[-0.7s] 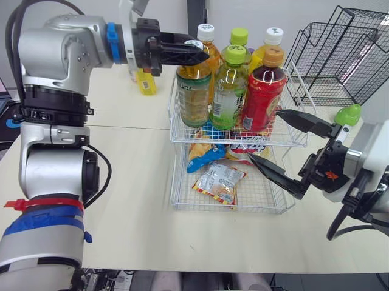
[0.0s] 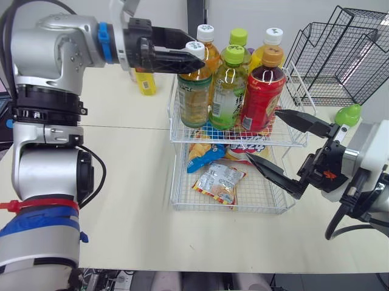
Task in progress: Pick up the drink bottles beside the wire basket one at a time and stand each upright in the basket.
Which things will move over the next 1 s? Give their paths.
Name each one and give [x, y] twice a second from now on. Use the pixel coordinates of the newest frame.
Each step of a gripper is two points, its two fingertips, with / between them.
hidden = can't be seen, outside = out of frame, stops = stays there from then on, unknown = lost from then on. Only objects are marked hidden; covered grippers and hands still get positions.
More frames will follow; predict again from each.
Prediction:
left gripper: [205, 64]/[199, 42] [157, 30]/[143, 10] [114, 115]/[86, 102]
right gripper: [246, 153]/[275, 112] [284, 135]/[317, 94] [345, 99]/[383, 82]

